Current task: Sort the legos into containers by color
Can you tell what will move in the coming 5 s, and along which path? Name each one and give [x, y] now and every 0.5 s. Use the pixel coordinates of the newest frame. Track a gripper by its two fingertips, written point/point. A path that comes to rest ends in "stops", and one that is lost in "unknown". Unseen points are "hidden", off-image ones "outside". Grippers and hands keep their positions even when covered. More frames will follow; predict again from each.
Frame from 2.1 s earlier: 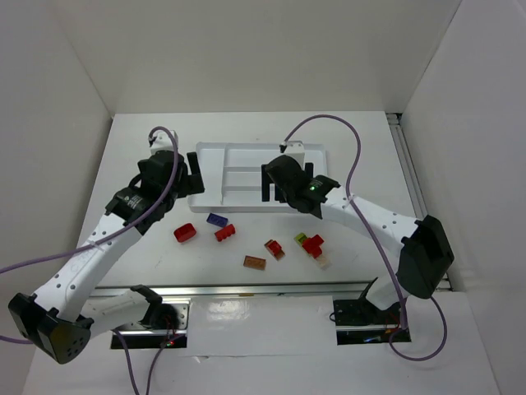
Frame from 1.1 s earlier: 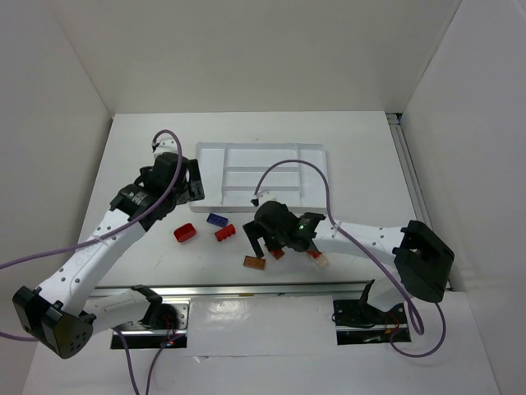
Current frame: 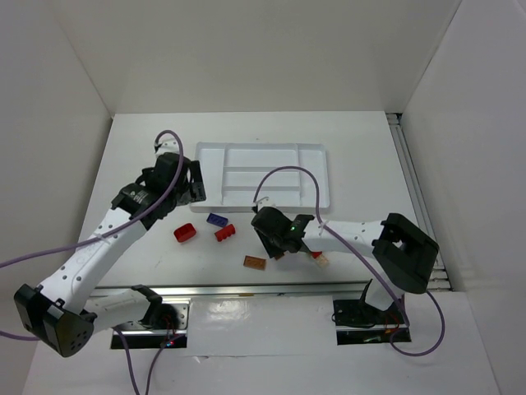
brown flat lego plate: [275, 250] [255, 221] [249, 227] [246, 231] [242, 235] [241, 229] [238, 218] [229, 190] [237, 174] [241, 161] [244, 155]
small red lego brick: hidden hidden [252, 224] [248, 226] [245, 229] [259, 211] [271, 195] hidden hidden [313, 158] [312, 163]
robot's left gripper: [170, 193]/[200, 189] [211, 192]/[231, 200] [236, 204]/[244, 222] [243, 220]/[241, 241] [244, 221]/[242, 236] [239, 226]/[239, 234] [235, 201]/[239, 207] [222, 181]/[230, 182] [235, 155]/[243, 155] [233, 154]/[241, 153] [238, 150]/[245, 148]
robot's right gripper: [270, 249]/[278, 244] [253, 220]/[262, 214] [247, 228]/[253, 222] [246, 231]/[251, 224] [242, 233]/[247, 226] [245, 228]/[250, 221] [271, 181]/[282, 179] [313, 149]/[322, 150] [313, 149]/[321, 151] [305, 152]/[322, 156] [300, 151]/[324, 154]

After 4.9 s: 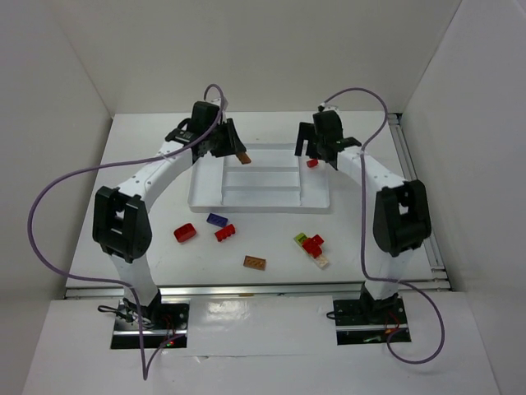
brown flat lego plate: [242, 156] [253, 149] [261, 157] stops
red rectangular lego brick: [315, 242] [315, 242] [315, 242] [315, 242] [315, 242] hidden hidden [302, 171] [302, 170] [292, 176] [289, 178]
red oval lego piece: [311, 248] [311, 248] [311, 248] [311, 248] [311, 248] [311, 248] [305, 232] [299, 194] [296, 177] [287, 184] [284, 184]
beige lego plate: [321, 260] [321, 260] [321, 260] [321, 260] [321, 260] [321, 260] [317, 242] [309, 203] [300, 187] [285, 193] [280, 194]
larger lime green lego brick: [301, 239] [301, 239] [301, 239] [301, 239] [301, 239] [301, 239] [291, 225] [282, 189] [279, 174] [271, 181] [270, 179]
small lime green lego brick: hidden hidden hidden hidden hidden hidden [294, 226] [290, 196] [287, 182] [277, 188] [275, 188]
robot's left gripper: [235, 151]/[243, 150] [247, 147]/[253, 144] [245, 153]/[258, 147] [245, 144]/[259, 140] [244, 151]/[258, 148] [243, 151]/[258, 149] [243, 152]/[257, 149] [250, 175]/[258, 174] [256, 171]/[262, 184] [268, 176]/[275, 196] [278, 176]/[283, 196]
robot's right gripper: [299, 150]/[323, 153] [330, 162]/[356, 168] [312, 192]/[339, 195] [300, 231]/[327, 239] [305, 235]/[326, 249] [304, 237]/[321, 249] [306, 235]/[316, 240] [292, 185]/[302, 188] [294, 174]/[300, 177] [291, 180]/[293, 183] [286, 181]/[288, 184]

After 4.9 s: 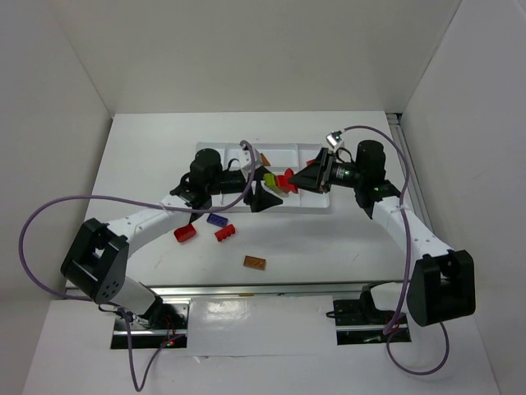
red rectangular lego brick: [290, 176] [287, 182] [293, 183] [308, 178] [316, 178] [314, 182] [312, 184] [312, 184] [312, 184] hidden hidden
red oval lego piece: [285, 184] [282, 186] [277, 182] [269, 170] [262, 164] [260, 165] [259, 166] [260, 166] [259, 163] [256, 160] [238, 159]
beige lego plate: [281, 193] [278, 198] [274, 197] [268, 185] [263, 179] [260, 180] [257, 180] [255, 180] [250, 177] [259, 178] hidden
small lime green lego brick: [275, 188] hidden hidden hidden [258, 172] [254, 171] [252, 171] [252, 171] [252, 169] [248, 161] [231, 161]
robot's left gripper: [276, 178]/[282, 199] [280, 180]/[283, 191] [276, 182]/[278, 191] [273, 169]/[277, 177] [262, 159]/[266, 165] [258, 161]/[260, 164] [261, 161]/[261, 164] [262, 162]/[262, 165] [262, 159]/[262, 162] [258, 152]/[259, 154] [230, 151]/[237, 150]
robot's right gripper: [289, 179]/[291, 183] [282, 182]/[284, 186] [299, 178]/[301, 182] [305, 162]/[312, 165] [308, 171]/[326, 176] [303, 162]/[322, 162] [265, 185]/[279, 177] [253, 185]/[261, 179] [248, 183]/[253, 179] [251, 187]/[259, 184] [270, 177]/[280, 177]

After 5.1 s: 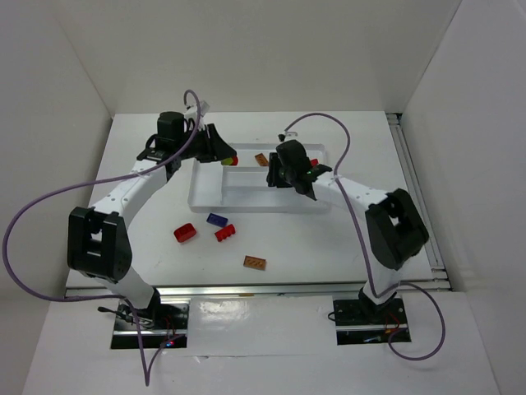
red oval lego piece: [233, 160] [232, 169] [240, 169] [248, 170] [251, 170] [251, 170] [252, 166] [253, 166] [254, 169] [254, 171] [252, 174]
small lime green lego brick: [227, 161] [225, 169] [233, 170] [241, 170] [244, 172] [243, 172] [245, 171] [246, 171] [246, 174] stops
robot's left gripper: [229, 153]/[235, 153] [226, 162]/[233, 161] [237, 162]/[243, 162] [249, 161]/[251, 162] [254, 164]/[254, 166] [254, 165]/[254, 167] [254, 163]/[254, 165] [254, 161]/[254, 161] [253, 166]/[254, 166] [252, 167]/[254, 166] [248, 170]/[251, 169]
robot's right gripper: [268, 179]/[278, 179] [262, 175]/[282, 176] [277, 159]/[293, 161] [255, 183]/[265, 176] [248, 181]/[253, 176] [247, 176]/[249, 174] [249, 175]/[251, 173] [251, 173]/[253, 172] [253, 178]/[256, 176] stops

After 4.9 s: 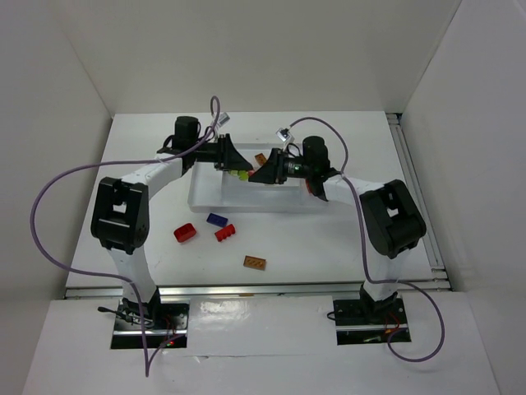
red oval lego piece: [251, 174] [253, 179] [251, 182] [256, 178] [291, 173] [307, 179] [305, 169] stops
larger lime green lego brick: [234, 171] [234, 179] [233, 197] stops
small lime green lego brick: [243, 175] [248, 190] stops
wide rounded red lego brick: [185, 233] [185, 233] [185, 233] [185, 233] [185, 233] [185, 233] [185, 233] [187, 234] [189, 233] [203, 214] [295, 181]
robot's left gripper: [248, 169]/[251, 168] [248, 177]/[252, 175] [242, 175]/[250, 174] [234, 159]/[243, 158] [194, 158]/[209, 153] [175, 210]/[198, 204] [175, 222]/[198, 218] [180, 231]/[200, 228] [181, 238]/[198, 234] [196, 214]/[204, 212] [290, 180]/[298, 180]
robot's right gripper: [250, 178]/[253, 178] [251, 187]/[255, 187] [252, 189]/[257, 190] [256, 188]/[261, 188] [296, 175]/[305, 177] [300, 177]/[321, 180] [304, 164]/[327, 168] [305, 166]/[328, 170] [304, 167]/[327, 171] [309, 164]/[333, 168] [345, 162]/[369, 173]

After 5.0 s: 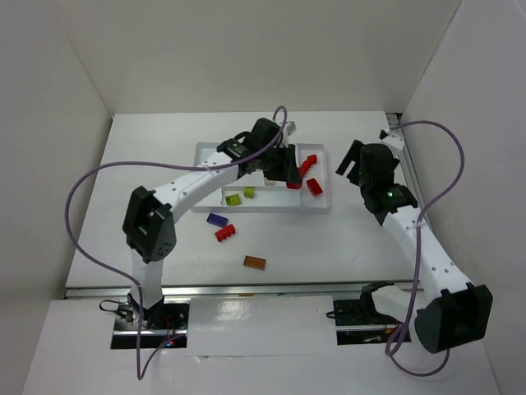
wide rounded red lego brick: [293, 181] [311, 183] [309, 196] stops
long narrow red lego brick: [224, 233] [224, 233] [224, 233] [224, 233] [224, 234] [228, 234] [253, 218] [296, 184] [314, 170] stops
robot's left gripper: [290, 180]/[298, 180] [306, 181]/[322, 182] [285, 178]/[299, 180] [217, 222]/[242, 229] [214, 229]/[235, 236] [223, 233]/[229, 234] [254, 210]/[259, 212] [307, 172]/[311, 173] [310, 164]/[317, 165] [299, 159]/[319, 163] [221, 139]/[247, 139]
robot's right gripper: [345, 162]/[369, 173] [363, 164]/[386, 178] [355, 169]/[378, 182] [341, 174]/[364, 184] [339, 174]/[362, 184] [339, 173]/[362, 183] [342, 173]/[366, 184] [354, 178]/[376, 192] [358, 182]/[381, 197] [351, 185]/[374, 197] [279, 223]/[302, 216]

